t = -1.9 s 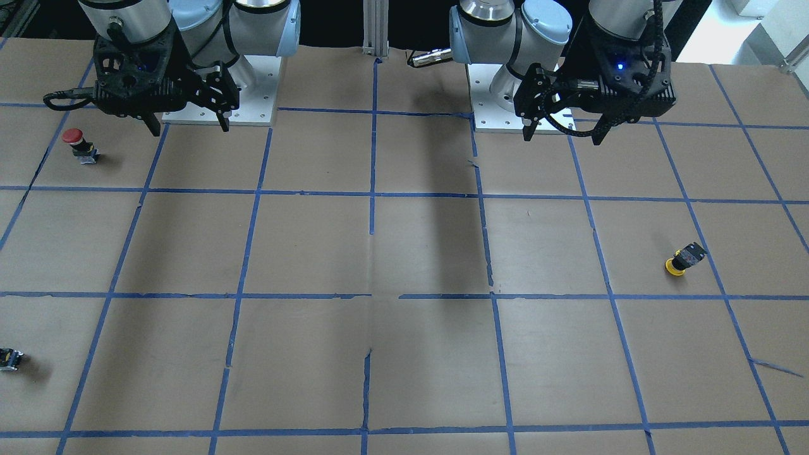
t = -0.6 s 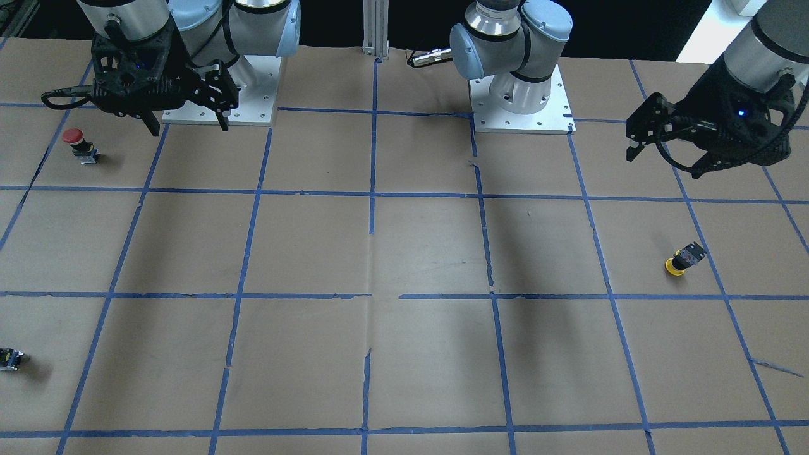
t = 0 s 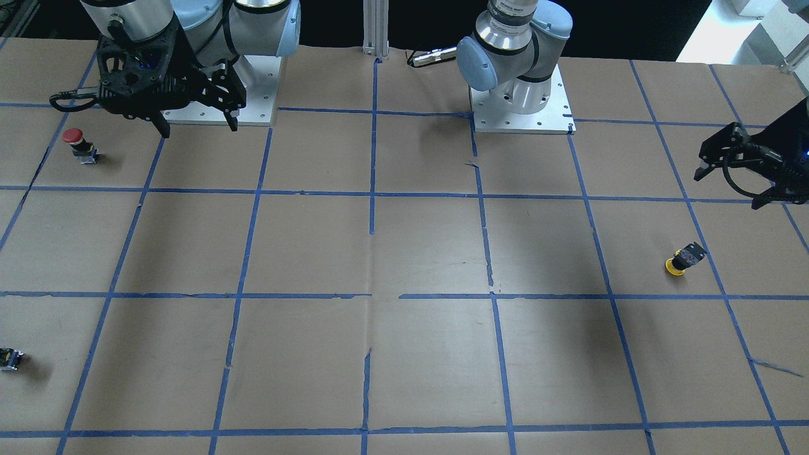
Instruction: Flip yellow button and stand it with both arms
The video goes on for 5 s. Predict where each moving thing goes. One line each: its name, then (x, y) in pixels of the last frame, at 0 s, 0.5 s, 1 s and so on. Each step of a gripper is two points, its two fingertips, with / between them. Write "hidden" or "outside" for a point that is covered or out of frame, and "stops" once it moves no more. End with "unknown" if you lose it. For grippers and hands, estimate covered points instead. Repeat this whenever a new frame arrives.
yellow push button: (685, 259) (685, 259) (685, 259) (685, 259) (685, 259) (685, 259) (685, 259) (684, 260) (682, 261) (642, 246) (542, 205)
robot's left gripper: (749, 204)/(696, 179) (757, 237)/(709, 208) (735, 252)/(694, 223) (716, 254)/(678, 225) (709, 260)/(674, 231) (708, 261)/(676, 236) (707, 262)/(677, 237) (701, 260)/(678, 241) (706, 265)/(689, 251) (672, 253)/(654, 237) (556, 223)/(541, 204)
robot's right gripper: (229, 125)/(167, 131) (231, 126)/(169, 131) (231, 127)/(170, 131) (230, 127)/(170, 131) (230, 127)/(170, 131) (229, 132)/(170, 132) (235, 137)/(179, 131) (237, 142)/(182, 135) (233, 148)/(177, 141) (265, 132)/(216, 126) (288, 117)/(255, 104)

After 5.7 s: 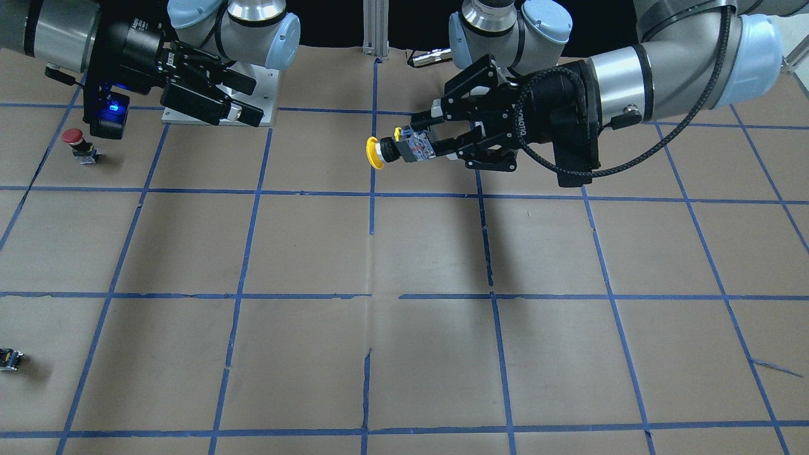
yellow push button: (402, 148) (373, 120) (343, 91) (328, 76) (328, 73) (328, 70) (327, 67) (326, 64) (324, 63) (320, 65) (297, 77)
robot's left gripper: (422, 153)/(412, 127) (384, 116)/(379, 89) (353, 91)/(349, 63) (347, 84)/(343, 56) (346, 82)/(343, 53) (346, 80)/(342, 51) (345, 75)/(342, 46) (345, 73)/(342, 44) (345, 72)/(342, 43) (356, 81)/(349, 23) (387, 107)/(373, 55)
robot's right gripper: (257, 115)/(251, 87) (248, 112)/(258, 72) (245, 102)/(263, 56) (265, 95)/(280, 49) (282, 89)/(293, 42) (283, 87)/(298, 39) (288, 90)/(301, 46) (297, 84)/(305, 54) (297, 81)/(304, 59) (294, 82)/(301, 59) (269, 92)/(275, 71)

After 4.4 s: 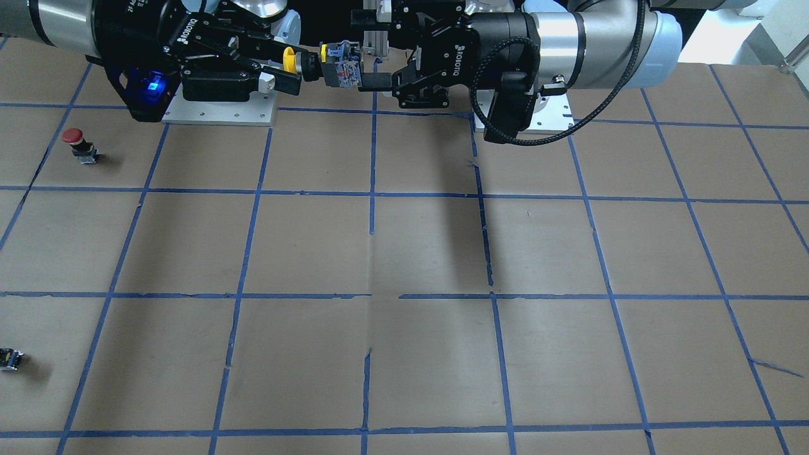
yellow push button: (322, 63) (300, 76) (264, 86) (227, 97) (164, 133) (99, 170) (69, 196) (52, 216) (40, 232) (46, 231) (51, 230)
robot's left gripper: (353, 79)/(347, 26) (380, 101)/(368, 47) (444, 148)/(415, 115) (504, 179)/(457, 160) (551, 199)/(494, 190) (579, 198)/(515, 191) (577, 177)/(514, 168) (593, 174)/(529, 168) (587, 171)/(525, 165) stops
robot's right gripper: (295, 82)/(302, 59) (271, 91)/(279, 69) (252, 102)/(251, 87) (218, 101)/(203, 95) (160, 115)/(139, 122) (105, 160)/(83, 174) (70, 184)/(50, 201) (52, 214)/(36, 231) (47, 216)/(32, 233) (50, 216)/(36, 233) (55, 211)/(42, 229)

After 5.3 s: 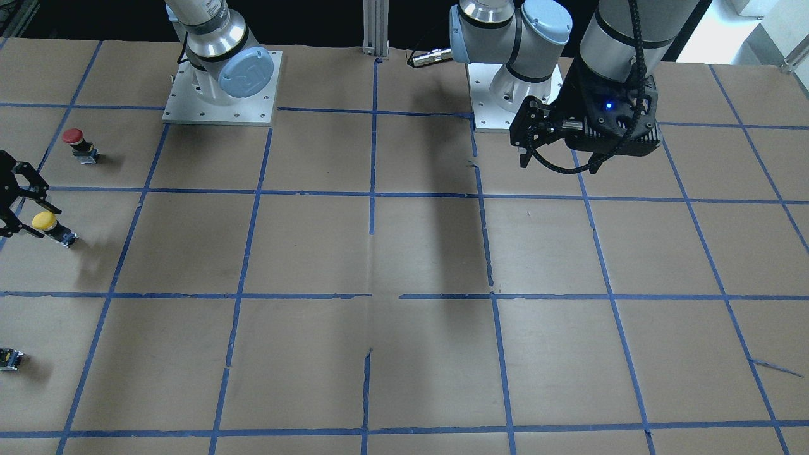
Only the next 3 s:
robot's right gripper: (57, 210)/(41, 231) (60, 206)/(37, 236) (39, 197)/(3, 234) (49, 161)/outside (131, 129)/(76, 143) (201, 115)/(145, 117) (229, 118)/(169, 116)

